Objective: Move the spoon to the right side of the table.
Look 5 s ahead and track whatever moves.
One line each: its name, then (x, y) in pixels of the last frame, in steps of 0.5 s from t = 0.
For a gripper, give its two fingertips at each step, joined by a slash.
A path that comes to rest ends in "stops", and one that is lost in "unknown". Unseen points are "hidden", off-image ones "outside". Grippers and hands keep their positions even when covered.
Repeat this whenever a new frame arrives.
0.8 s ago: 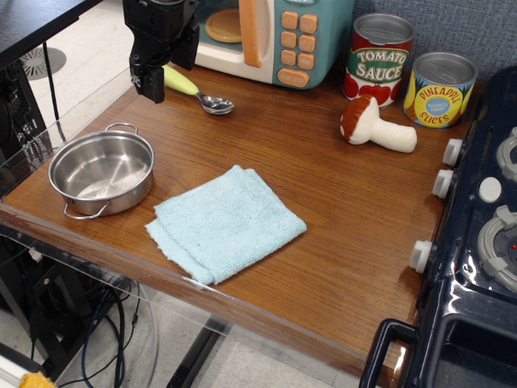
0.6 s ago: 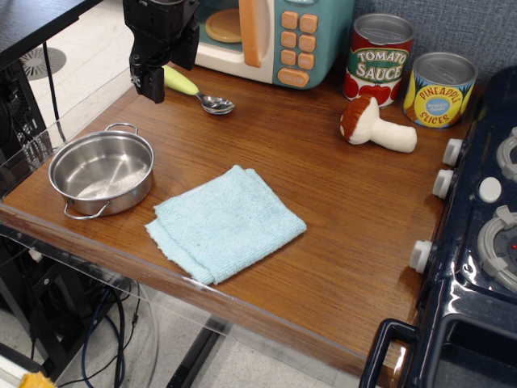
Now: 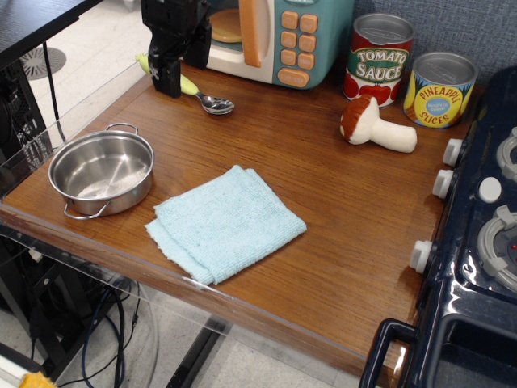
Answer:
spoon with green handle: (187, 86) (186, 87) (185, 87) (184, 88) (184, 88) (198, 66) (234, 78) (269, 146) (310, 194) (338, 218) (349, 224)
black robot gripper: (174, 96)/(200, 67) (168, 87)/(192, 61) (168, 92)/(190, 70) (169, 96)/(187, 79) (170, 99)/(186, 84) (180, 78)/(197, 61) (212, 91)/(238, 74) (253, 151)/(288, 144) (297, 193)/(334, 193) (327, 215)/(363, 218) (337, 221)/(380, 226)

